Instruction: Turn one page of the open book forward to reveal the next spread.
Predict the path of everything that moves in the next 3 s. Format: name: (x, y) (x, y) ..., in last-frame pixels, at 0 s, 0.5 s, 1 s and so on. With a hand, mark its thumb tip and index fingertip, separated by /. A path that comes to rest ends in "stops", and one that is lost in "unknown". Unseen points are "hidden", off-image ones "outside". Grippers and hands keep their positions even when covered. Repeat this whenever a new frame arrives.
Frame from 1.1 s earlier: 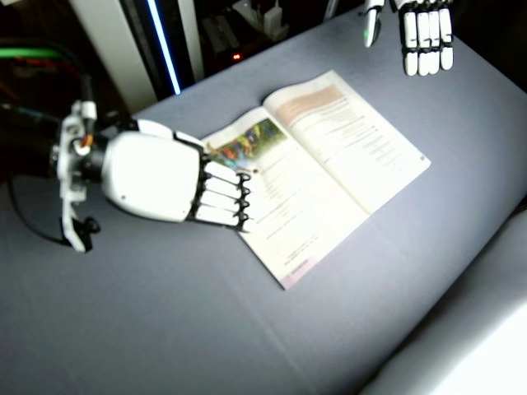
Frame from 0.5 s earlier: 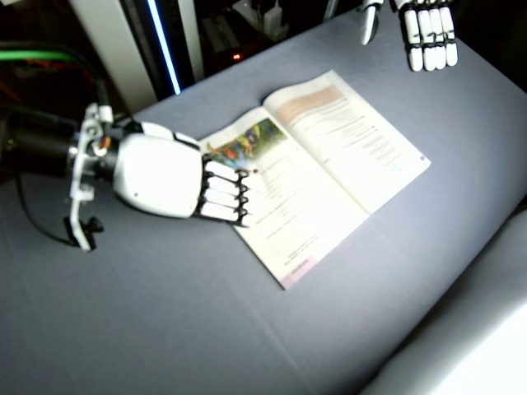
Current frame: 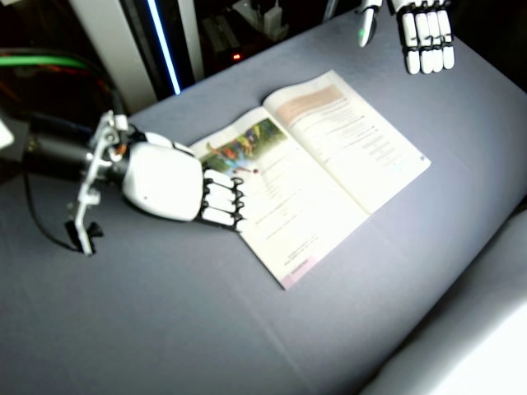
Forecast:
printed book page: (273, 189) (283, 181) (311, 161) (343, 142) (363, 132) (357, 133) (346, 137)
left robot hand: (196, 156)/(244, 183) (212, 150)/(261, 180) (246, 132)/(298, 164) (278, 76)/(331, 94) (324, 15)/(369, 24) (328, 2)/(376, 7) (321, 1)/(375, 3)
right robot hand: (362, 44)/(413, 72) (362, 47)/(413, 75) (361, 45)/(415, 73) (386, 40)/(451, 62) (393, 43)/(462, 59) (390, 40)/(459, 57) (386, 36)/(455, 56)

